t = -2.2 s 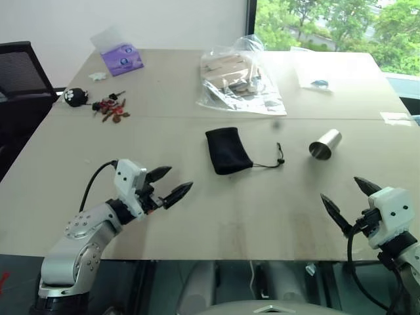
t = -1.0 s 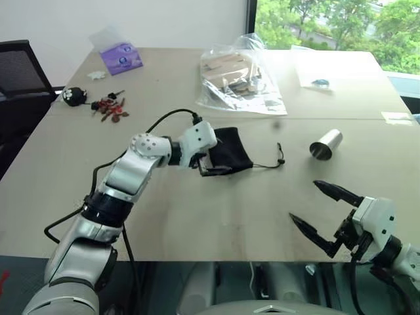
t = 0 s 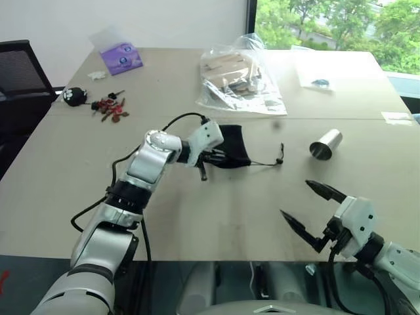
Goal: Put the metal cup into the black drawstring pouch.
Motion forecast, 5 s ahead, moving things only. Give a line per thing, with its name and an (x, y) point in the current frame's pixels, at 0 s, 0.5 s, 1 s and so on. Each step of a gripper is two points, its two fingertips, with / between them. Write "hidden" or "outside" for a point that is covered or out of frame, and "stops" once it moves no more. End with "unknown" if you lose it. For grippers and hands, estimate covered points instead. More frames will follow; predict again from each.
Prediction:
black drawstring pouch: (229, 147) (211, 146) (214, 145) (218, 144) (219, 143) (219, 144) (217, 145) (215, 149) (213, 153) (210, 149) (207, 146)
metal cup: (325, 144) (325, 144) (325, 144) (325, 144) (328, 144) (322, 142) (288, 151) (265, 162) (242, 174) (226, 163) hidden
left gripper: (226, 156)/(227, 159) (212, 151)/(212, 154) (217, 148)/(217, 152) (223, 146)/(223, 150) (223, 145)/(224, 149) (222, 146)/(223, 150) (223, 148)/(223, 152) (223, 153)/(223, 157) (223, 158)/(224, 162) (227, 160)/(227, 164) (229, 160)/(230, 163)
right gripper: (280, 209)/(305, 180) (285, 193)/(312, 167) (305, 166)/(337, 144) (319, 147)/(350, 130) (326, 144)/(341, 135) (326, 143)/(331, 139) (297, 156)/(301, 150) (273, 165)/(277, 160) (249, 175)/(252, 169) (233, 165)/(236, 161) (220, 155)/(224, 150)

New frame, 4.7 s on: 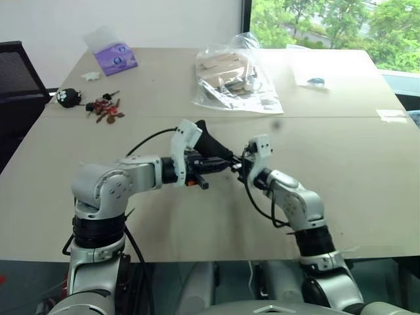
black drawstring pouch: (209, 146) (206, 147) (206, 146) (218, 157) (211, 156) (205, 158) (204, 159) (213, 155) (224, 156) (235, 157) (242, 157)
left gripper: (230, 161)/(230, 164) (228, 159)/(229, 162) (229, 153)/(230, 156) (226, 152)/(227, 155) (213, 150)/(214, 153) (205, 154)/(207, 157) (202, 159)/(203, 162) (208, 154)/(209, 157) (216, 144)/(220, 150) (224, 135)/(231, 143) (240, 123)/(250, 135)
right gripper: (226, 158)/(229, 154) (216, 152)/(220, 148) (215, 148)/(219, 143) (228, 152)/(248, 136) (250, 169)/(268, 146) (229, 157)/(240, 136) (244, 146)/(247, 138) (257, 116)/(263, 108) (261, 113)/(267, 105) (266, 111)/(271, 102) (265, 111)/(270, 102)

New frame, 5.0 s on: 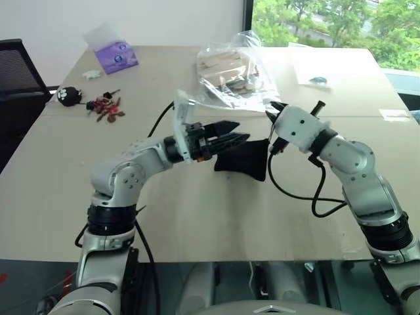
black drawstring pouch: (242, 157) (242, 160) (243, 162) (242, 162) (241, 160) (235, 158) (228, 159) (220, 159) (215, 158) (214, 166) (216, 171)
left gripper: (240, 123)/(250, 135) (251, 124)/(259, 137) (262, 125)/(269, 138) (266, 126)/(271, 137) (267, 128)/(270, 133) (249, 130)/(252, 133) (233, 132)/(236, 136) (231, 135)/(234, 139) (231, 139)/(233, 142) (231, 154)/(233, 157) (234, 160)/(235, 163)
right gripper: (265, 111)/(270, 102) (261, 108)/(266, 99) (256, 105)/(262, 96) (257, 102)/(262, 92) (259, 103)/(266, 91) (257, 136)/(273, 120) (248, 158)/(269, 140) (238, 158)/(256, 139) (228, 156)/(240, 141) (252, 159)/(258, 151) (277, 156)/(279, 151)

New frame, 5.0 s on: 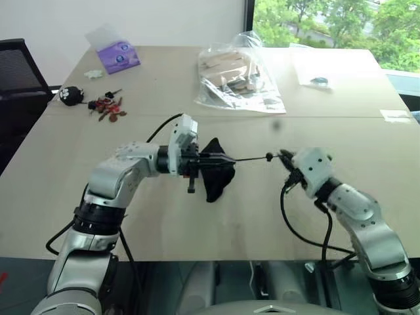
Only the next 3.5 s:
black drawstring pouch: (217, 171) (234, 165) (250, 159) (258, 152) (259, 152) (263, 149) (267, 145) (268, 144)
left gripper: (234, 159)/(236, 162) (262, 129)/(266, 138) (289, 102)/(295, 116) (282, 129)/(285, 134) (280, 134)/(283, 138) (241, 143)/(250, 150) (196, 153)/(212, 164) (179, 161)/(198, 173)
right gripper: (278, 155)/(281, 150) (280, 121)/(283, 116) (282, 89)/(285, 84) (350, 65)/(353, 59) (361, 106)/(363, 102) (348, 148)/(362, 139) (334, 188)/(360, 174) (330, 203)/(362, 186)

